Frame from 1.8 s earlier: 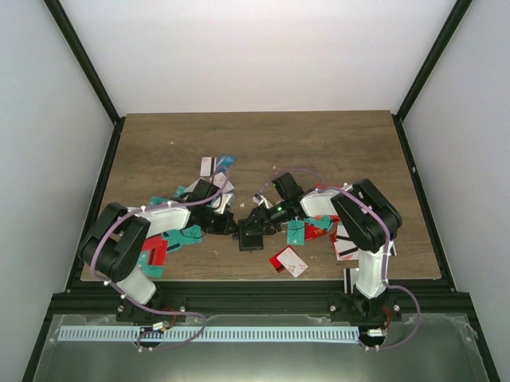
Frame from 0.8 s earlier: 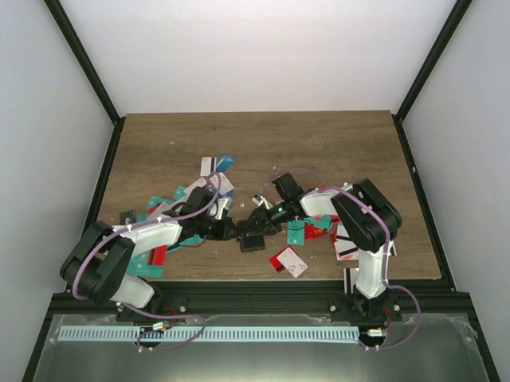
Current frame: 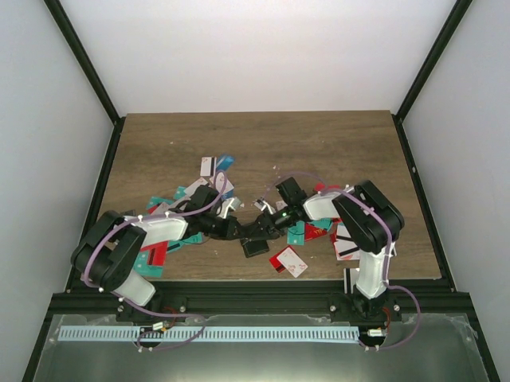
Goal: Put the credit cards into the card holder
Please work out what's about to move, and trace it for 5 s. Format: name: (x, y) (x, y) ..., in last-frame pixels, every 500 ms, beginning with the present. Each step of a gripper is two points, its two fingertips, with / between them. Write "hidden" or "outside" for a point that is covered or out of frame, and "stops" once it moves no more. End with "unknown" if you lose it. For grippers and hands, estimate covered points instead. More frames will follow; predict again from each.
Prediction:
robot's left gripper: (247, 234)/(248, 234) (251, 233)/(251, 233) (252, 233)/(252, 233) (253, 233)/(254, 233) (256, 234)/(256, 234) stops
robot's right gripper: (247, 237)/(252, 239) (249, 239)/(252, 240) (251, 241)/(251, 241) (252, 240)/(253, 241) (252, 233)/(256, 234) (255, 235)/(257, 236) (257, 236)/(258, 237) (257, 238)/(258, 238) stops

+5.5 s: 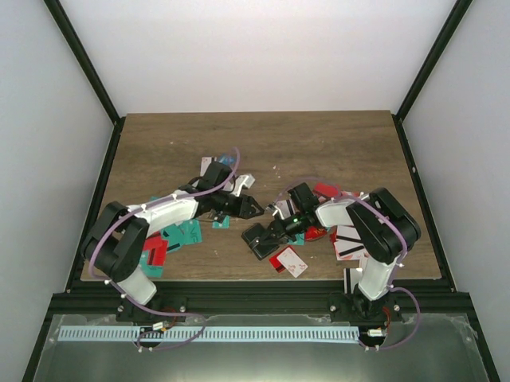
robot's left gripper: (256, 212)/(263, 212) (255, 229)/(259, 230) (253, 231)/(257, 232) (253, 232)/(257, 233) (254, 231)/(257, 232) (258, 232)/(258, 232) (262, 242)/(262, 243) (259, 248)/(259, 248) (260, 245)/(260, 246) (258, 237)/(259, 237) (259, 238)/(259, 238)

